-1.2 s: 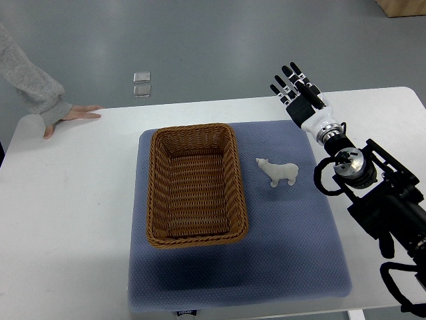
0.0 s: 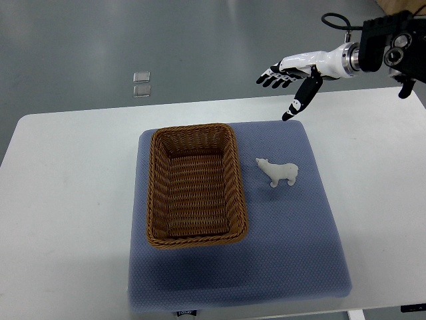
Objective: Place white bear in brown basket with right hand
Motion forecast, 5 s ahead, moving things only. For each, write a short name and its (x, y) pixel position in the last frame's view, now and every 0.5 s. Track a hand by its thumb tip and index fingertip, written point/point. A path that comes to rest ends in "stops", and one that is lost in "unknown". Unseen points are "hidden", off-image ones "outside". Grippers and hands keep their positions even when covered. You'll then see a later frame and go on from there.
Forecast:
white toy bear: (278, 173) (278, 173) (278, 173) (278, 173) (278, 173) (283, 166) (295, 113) (273, 84) (213, 128) (187, 164) (188, 174)
black and white robot hand (right): (285, 119)/(264, 85) (299, 128)/(272, 98) (291, 154)/(267, 125) (287, 175)/(266, 148) (285, 185)/(270, 161) (283, 177)/(275, 154) (296, 125)/(287, 101) (275, 98)/(267, 71) (213, 142)/(204, 117) (187, 177)/(178, 153) (187, 187)/(180, 164)

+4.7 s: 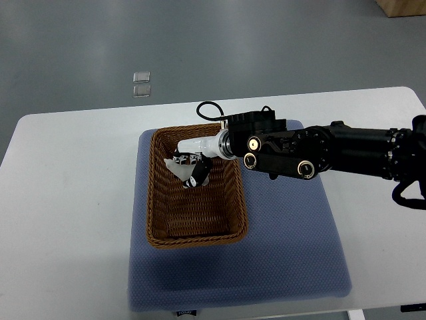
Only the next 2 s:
black and white robot hand (right): (186, 185)/(178, 163) (187, 189)/(180, 165) (190, 154)/(179, 119) (236, 102)/(231, 68) (300, 74)/(295, 52)

